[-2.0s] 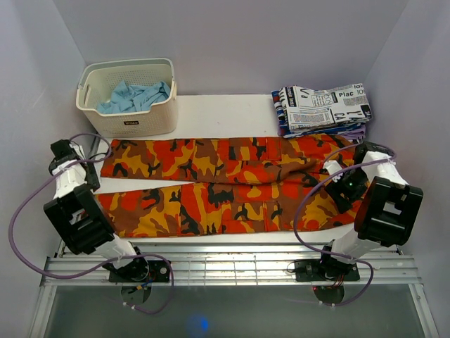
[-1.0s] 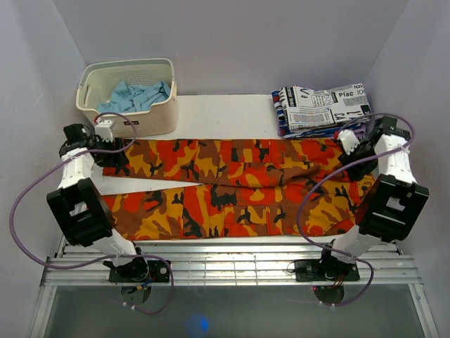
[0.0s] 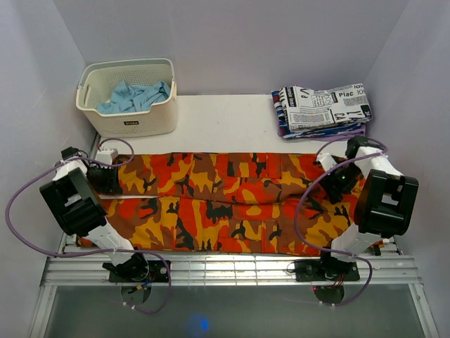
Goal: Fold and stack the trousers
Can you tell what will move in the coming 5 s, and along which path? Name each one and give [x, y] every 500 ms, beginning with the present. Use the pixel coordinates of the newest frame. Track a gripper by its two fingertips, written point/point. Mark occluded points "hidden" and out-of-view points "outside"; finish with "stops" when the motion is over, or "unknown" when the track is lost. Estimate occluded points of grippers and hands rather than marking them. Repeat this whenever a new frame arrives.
orange camouflage trousers: [234, 204] [234, 204] [234, 204] [234, 204] [232, 205] [231, 206] [231, 204] [229, 187] [233, 200] [234, 212] [233, 219]
robot's left gripper: [114, 191]/[122, 192] [108, 144]/[121, 154] [108, 138]/[118, 150] [122, 159]/[125, 165] [118, 180]/[120, 186] [114, 158]/[118, 168] [117, 167]/[117, 167] [103, 151]/[103, 151] [109, 207]/[109, 207] [97, 216]/[97, 216] [94, 234]/[94, 234]
robot's right gripper: [332, 202]/[341, 192] [346, 159]/[357, 147] [343, 175]/[343, 175] [344, 169]/[344, 169] [340, 164]/[340, 163] [339, 159]/[339, 159] [339, 153]/[339, 153] [344, 136]/[344, 135] [352, 182]/[352, 182] [354, 188]/[354, 188] [355, 205]/[355, 204]

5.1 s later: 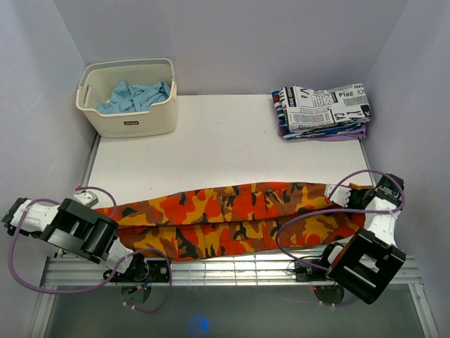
orange camouflage trousers: [233, 220] [233, 222] [235, 201] [235, 184] [234, 190] [235, 187] [234, 188] [235, 192] [238, 194] [238, 194] [238, 190]
robot's left gripper: [93, 231]/[93, 231] [106, 245]/[106, 245] [112, 195]/[112, 195] [109, 165]/[109, 165] [92, 177]/[92, 177] [99, 195]/[99, 195] [93, 186]/[93, 186] [72, 177]/[90, 186] [155, 163]/[166, 179] [165, 183]/[170, 186] [160, 177]/[169, 183]
robot's right gripper: [356, 202]/[356, 201] [354, 202]/[354, 202] [353, 193]/[353, 193] [352, 179]/[352, 179] [343, 204]/[343, 203] [346, 197]/[346, 197] [344, 206]/[344, 205] [355, 210]/[360, 188] [360, 211]/[367, 188] [355, 215]/[360, 206] [347, 190]/[354, 182]

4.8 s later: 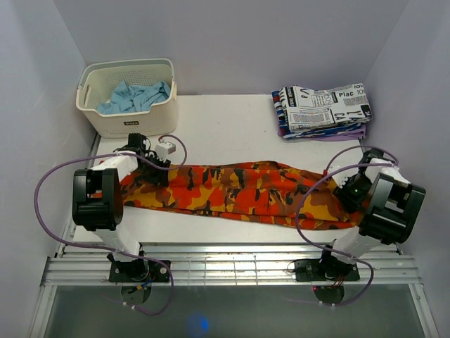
orange camouflage trousers: [238, 192] [238, 185] [236, 185] [236, 185] [235, 185] [235, 186] stops
robot's left gripper: [163, 183]/[167, 185] [192, 161]/[199, 172] [246, 188]/[249, 199] [247, 188]/[250, 197] [239, 195]/[241, 205] [232, 198]/[233, 208] [230, 203]/[230, 205] [226, 201]/[226, 203] [225, 197]/[226, 201] [224, 200]/[224, 200] [219, 191]/[219, 191]
robot's right gripper: [349, 211]/[354, 204] [346, 178]/[355, 173] [348, 200]/[348, 200] [347, 208]/[347, 208] [354, 211]/[354, 211] [358, 207]/[358, 207] [357, 206]/[360, 206] [360, 194]/[373, 182] [354, 201]/[358, 195] [357, 193]/[357, 193] [359, 180]/[359, 180]

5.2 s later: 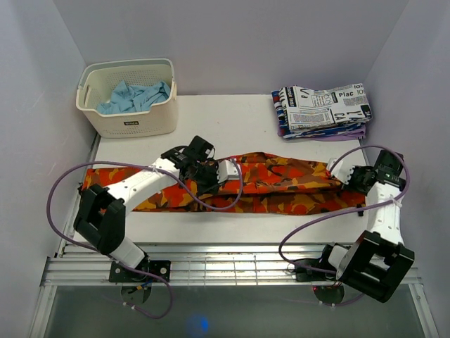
orange camouflage trousers: [231, 184] [226, 186] [225, 184] [222, 182] [227, 179] [239, 179] [244, 180] [246, 180] stops
robot's left gripper: [217, 193]/[217, 193] [212, 211]/[212, 211] [209, 190]/[209, 190] [202, 206]/[202, 206] [212, 196]/[213, 201] [198, 165]/[206, 176] [112, 172]/[126, 170] [108, 175]/[118, 173] [110, 172]/[119, 170] [115, 170]/[122, 169] [115, 168]/[115, 168]
robot's right gripper: [358, 183]/[358, 183] [347, 208]/[347, 208] [351, 191]/[351, 191] [338, 208]/[338, 208] [355, 202]/[356, 200] [349, 189]/[357, 170] [317, 199]/[324, 189] [317, 200]/[324, 191] [318, 201]/[325, 191] stops

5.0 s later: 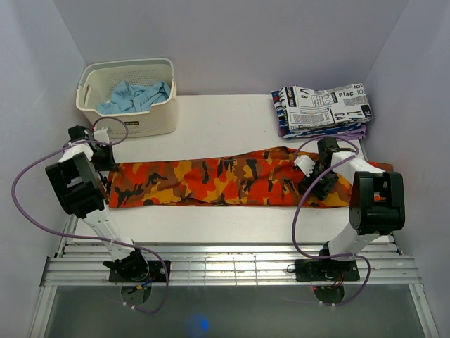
orange camouflage trousers: [250, 180] [250, 180] [249, 181] [247, 185] [245, 189] [245, 189] [245, 189] [245, 188] [246, 186] stops
robot's left gripper: [117, 169]/[117, 169] [111, 162]/[111, 162] [105, 168]/[116, 168] [159, 133]/[170, 140] [190, 187]/[195, 189] [184, 195]/[189, 198] [188, 196]/[193, 199] [190, 197]/[190, 197] [192, 198]/[192, 198] [177, 183]/[191, 190] [167, 182]/[182, 185]
robot's right gripper: [321, 201]/[327, 191] [322, 201]/[328, 191] [322, 201]/[328, 191] [310, 203]/[312, 193] [278, 192]/[282, 183] [276, 165]/[279, 162] [277, 169]/[280, 167] [280, 155]/[280, 155] [283, 151]/[283, 151] [284, 145]/[301, 131] [340, 177]/[351, 174]

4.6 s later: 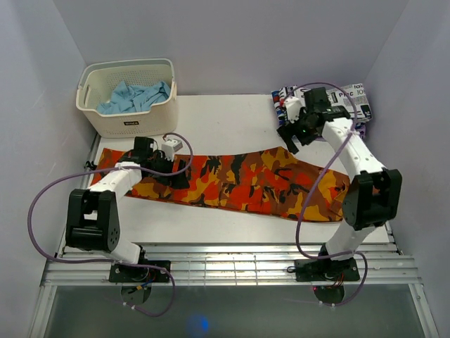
orange camouflage trousers: [245, 184] [245, 184] [245, 184] [245, 184] [245, 184] [245, 184] [245, 184] [248, 183] [250, 183] [235, 181] [232, 179]
robot's left gripper: [174, 179]/[189, 186] [166, 183]/[182, 185] [165, 187]/[181, 190] [165, 187]/[181, 189] [165, 187]/[181, 189] [163, 186]/[179, 188] [97, 171]/[116, 166] [96, 179]/[115, 175] [118, 179]/[123, 178] [102, 176]/[102, 176] [120, 144]/[120, 144]
robot's right gripper: [290, 151]/[308, 137] [343, 178]/[354, 175] [336, 191]/[348, 191] [339, 192]/[340, 192] [329, 200]/[331, 200] [345, 183]/[347, 183] [338, 199]/[340, 199] [356, 196]/[358, 196] [356, 196]/[358, 195] [335, 190]/[340, 187] [322, 180]/[335, 175]

